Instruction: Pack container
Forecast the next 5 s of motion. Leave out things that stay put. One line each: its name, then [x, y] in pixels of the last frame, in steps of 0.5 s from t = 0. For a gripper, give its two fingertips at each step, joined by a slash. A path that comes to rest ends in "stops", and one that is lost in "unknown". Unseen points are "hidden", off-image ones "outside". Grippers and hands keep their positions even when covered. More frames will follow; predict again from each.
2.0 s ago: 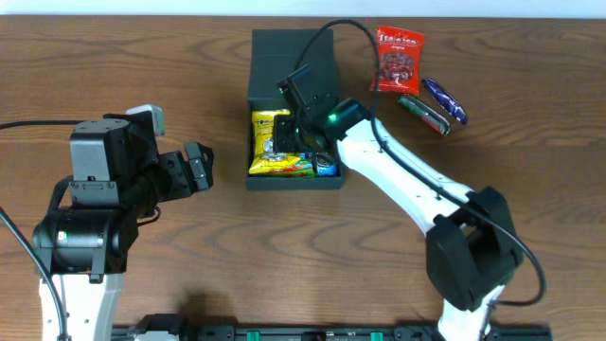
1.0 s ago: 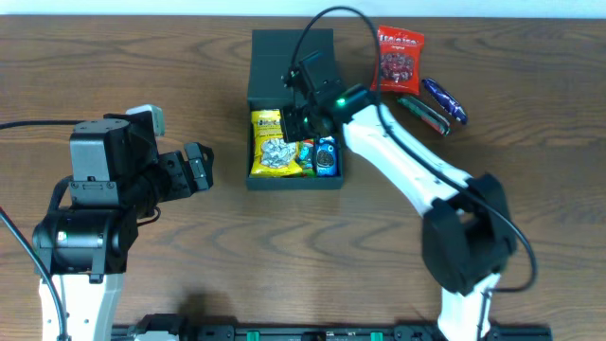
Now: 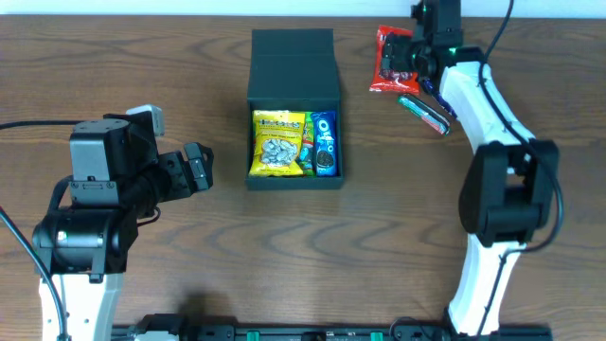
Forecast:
red candy bag: [398, 61] [397, 60] [397, 49] [395, 23] [344, 78] [298, 130] [278, 139] stops
right gripper: [386, 43]/[383, 73] [384, 58]/[381, 75] [388, 50]/[387, 59] [395, 26]/[394, 32] [347, 84]/[347, 91] [296, 129]/[296, 138] [268, 128]/[268, 138] [259, 123]/[263, 141] [256, 144]/[259, 153] [265, 148]/[267, 154] [289, 155]/[292, 161]

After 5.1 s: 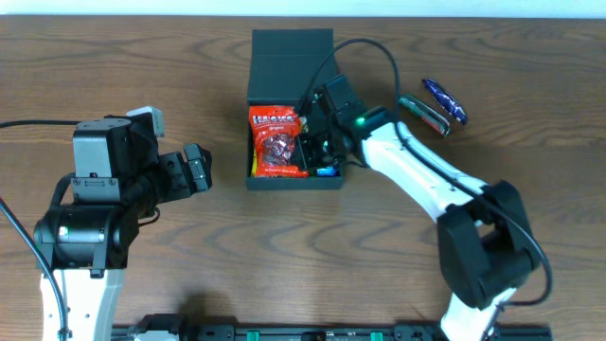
right gripper: [294, 156]/[297, 162] [282, 156]/[285, 161] [285, 138]/[287, 144] [295, 135]/[297, 141] [288, 131]/[290, 136] [275, 139]/[278, 145] [270, 140]/[273, 146] [263, 154]/[267, 159] [260, 155]/[264, 160] [331, 95]/[334, 108] [379, 89]/[381, 109]

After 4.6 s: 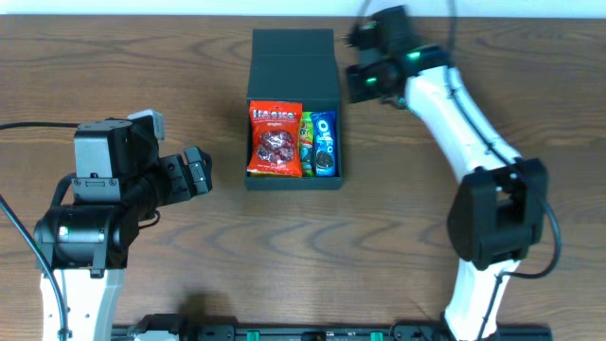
green and red snack bar: [423, 114] [423, 114] [423, 114] [423, 114] [410, 120] [357, 114] [317, 142] [309, 149] stops
dark blue chocolate bar: hidden hidden hidden hidden hidden hidden [445, 101] [445, 102] [444, 102] [444, 102] [413, 95]
right gripper: [348, 80]/[351, 95] [386, 91]/[388, 113] [417, 102]/[417, 129] [417, 108]/[415, 132] [410, 115]/[405, 126] [360, 109]/[355, 117] [319, 109]/[315, 120] [350, 107]/[344, 120] [398, 103]/[389, 118] [445, 99]/[435, 117] [417, 95]/[412, 104]

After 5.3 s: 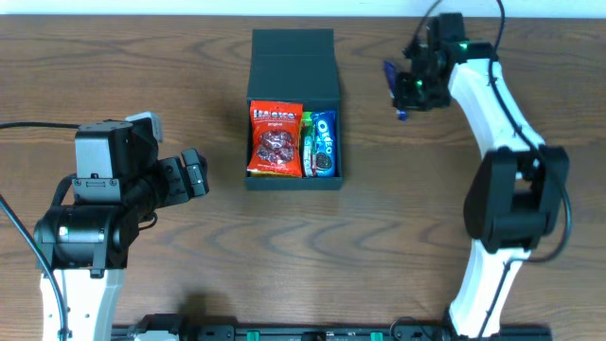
dark blue chocolate bar: [395, 91] [335, 116] [317, 142] [318, 142] [318, 142] [318, 142] [318, 142] [317, 141] [318, 140] hidden hidden
dark green box with hinged lid: [294, 110] [294, 110] [294, 110] [294, 110] [294, 110] [294, 110] [293, 110] [292, 105] [292, 96] [293, 104] [293, 128]
left gripper: [205, 161]/[205, 168] [205, 161]/[205, 168] [202, 146]/[203, 153] [211, 105]/[211, 111] [238, 81]/[237, 85] [239, 83]/[238, 87] [242, 85]/[241, 89] [245, 76]/[245, 80] [244, 57]/[244, 62] [240, 48]/[239, 53] [231, 52]/[230, 56]
right gripper: [399, 90]/[395, 99] [339, 99]/[335, 112] [336, 91]/[332, 110] [368, 74]/[365, 88] [362, 80]/[361, 85] [348, 80]/[348, 85] [340, 87]/[340, 92] [338, 78]/[338, 83] [341, 64]/[341, 73] [346, 62]/[347, 71] [353, 67]/[354, 74]

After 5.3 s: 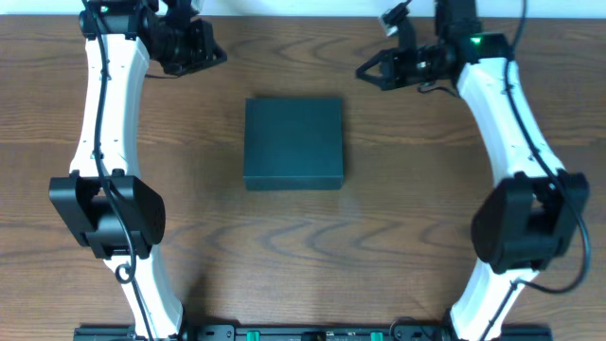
left gripper: [225, 55]/[224, 59] [239, 92]/[239, 99] [202, 229]/[198, 237] [202, 277]/[173, 281] [204, 278]/[153, 281] [167, 206]/[123, 227] [168, 206]/[125, 227] stops
right gripper: [357, 71]/[358, 76] [392, 86]/[393, 91] [403, 206]/[421, 204] [393, 258]/[424, 248] [383, 281]/[422, 265] [383, 281]/[422, 265] [383, 281]/[422, 265] [383, 281]/[422, 265] [382, 277]/[423, 261] [381, 257]/[424, 240] [382, 239]/[427, 223]

